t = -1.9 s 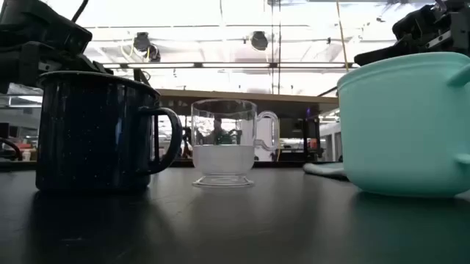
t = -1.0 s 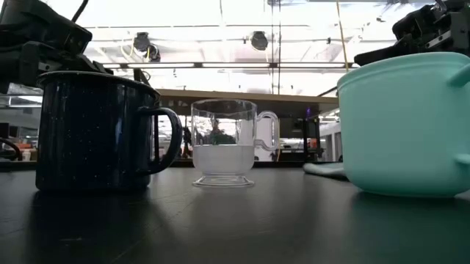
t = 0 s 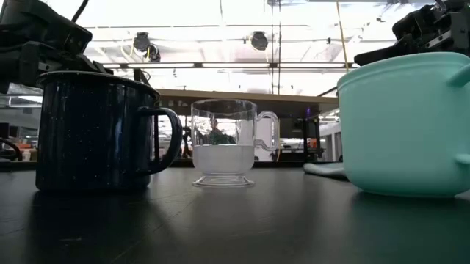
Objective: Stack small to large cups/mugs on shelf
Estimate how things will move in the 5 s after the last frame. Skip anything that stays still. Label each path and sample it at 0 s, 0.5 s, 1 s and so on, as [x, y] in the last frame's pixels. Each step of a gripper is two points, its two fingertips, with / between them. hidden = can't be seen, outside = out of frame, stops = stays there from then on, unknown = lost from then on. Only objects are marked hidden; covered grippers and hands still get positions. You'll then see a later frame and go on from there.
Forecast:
left gripper: [123, 87]/[126, 85] [123, 87]/[126, 85] [123, 87]/[126, 85] [123, 86]/[126, 85] [123, 86]/[127, 84] [123, 85]/[127, 84] [125, 75]/[127, 74] [127, 30]/[129, 29] [125, 4]/[129, 4] [127, 0]/[131, 0] [134, 2]/[138, 2]

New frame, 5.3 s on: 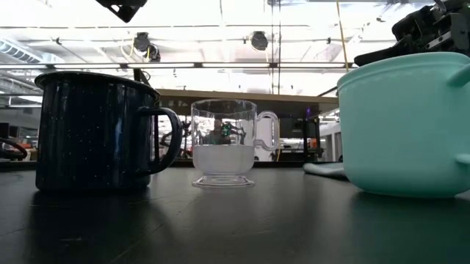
left gripper: [140, 4]/[145, 4] [145, 23]/[149, 21] [147, 63]/[152, 60] [141, 81]/[151, 79] [135, 92]/[150, 93] [129, 100]/[147, 102] [124, 103]/[142, 105] [118, 102]/[137, 105] [112, 104]/[131, 106] [108, 112]/[127, 113] [116, 115]/[128, 115]

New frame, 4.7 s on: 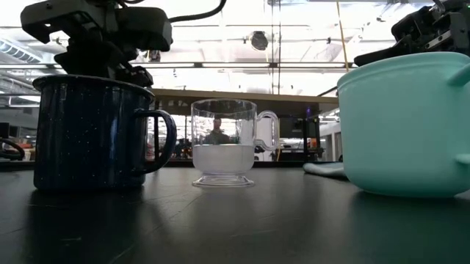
dark blue speckled mug: [98, 133] [101, 135] [94, 134] [124, 78] [133, 50] [134, 33] [135, 16] [153, 27] [170, 38] [181, 50] [183, 62]
left gripper: [110, 112]/[128, 114] [120, 116]/[128, 117] [127, 113]/[133, 113] [144, 65]/[150, 65] [147, 40]/[152, 40] [145, 23]/[150, 22] [142, 6]/[148, 4] [155, 17]/[159, 16] [167, 28]/[171, 28] [175, 41]/[179, 41] [176, 53]/[180, 53]

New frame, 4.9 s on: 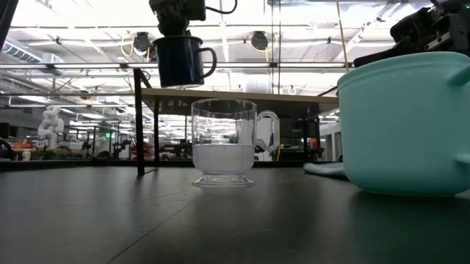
dark blue speckled mug: [183, 62] [181, 62] [180, 63] [179, 68] [179, 71] [175, 72] stops
left gripper: [176, 54]/[181, 54] [175, 53]/[179, 53] [173, 54]/[178, 54] [174, 59]/[178, 59] [174, 64]/[179, 64] [175, 67]/[184, 67] [178, 68]/[189, 69] [175, 52]/[189, 56] [162, 28]/[177, 33] [139, 17]/[151, 16] [121, 34]/[137, 26]

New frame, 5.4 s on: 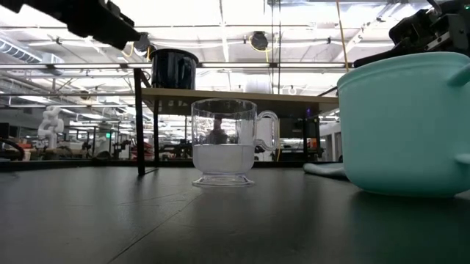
left gripper: [122, 50]/[140, 37] [121, 63]/[132, 55] [120, 77]/[124, 73] [120, 79]/[123, 76] stops
right gripper: [353, 63]/[356, 65] [353, 63]/[356, 66] [353, 64]/[356, 66] [353, 64]/[356, 66] [356, 57]/[359, 60] [377, 21]/[381, 22] [391, 2]/[399, 2] [384, 0]/[394, 0] [377, 10]/[386, 12] [371, 24]/[378, 26] [365, 37]/[370, 41]

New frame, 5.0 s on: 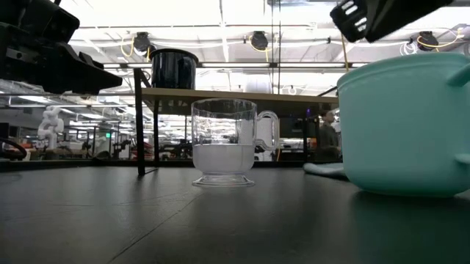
large mint green cup: [413, 125] [413, 125] [413, 125] [413, 125] [414, 124] [414, 124] [414, 124] [414, 124] [418, 124] [426, 125] [423, 78]
left gripper: [120, 82]/[123, 79] [120, 83]/[122, 81] [119, 87]/[122, 84] [118, 89]/[121, 87] [118, 90]/[121, 87] [118, 92]/[121, 89] stops
right gripper: [365, 37]/[370, 41] [354, 68]/[382, 58] [333, 84]/[365, 69] [337, 98]/[375, 87] [342, 98]/[382, 85] [343, 101]/[385, 88] [339, 107]/[382, 94] [339, 110]/[376, 99] [345, 111]/[367, 103] [351, 112]/[360, 109] [353, 80]/[362, 76]

